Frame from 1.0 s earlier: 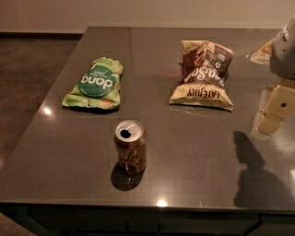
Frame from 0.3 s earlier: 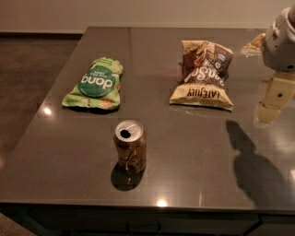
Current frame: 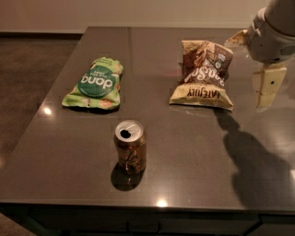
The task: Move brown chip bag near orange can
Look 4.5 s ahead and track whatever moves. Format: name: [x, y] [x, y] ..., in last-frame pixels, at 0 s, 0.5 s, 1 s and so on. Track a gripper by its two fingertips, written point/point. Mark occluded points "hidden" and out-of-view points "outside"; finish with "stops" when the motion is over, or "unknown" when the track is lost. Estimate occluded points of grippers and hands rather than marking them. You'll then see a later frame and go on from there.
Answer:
brown chip bag: [203, 76] [203, 76] [203, 76] [203, 76] [203, 76] [200, 74] [196, 76] [191, 82] [183, 91] [177, 103]
robot gripper: [226, 45]/[260, 110] [211, 48]/[256, 104] [196, 58]/[248, 101] [190, 68]/[240, 101] [188, 82]/[226, 101] [192, 84]/[215, 99] [192, 87]/[206, 97] [189, 91]/[201, 102] [183, 99]/[194, 112] [173, 108]/[183, 122]

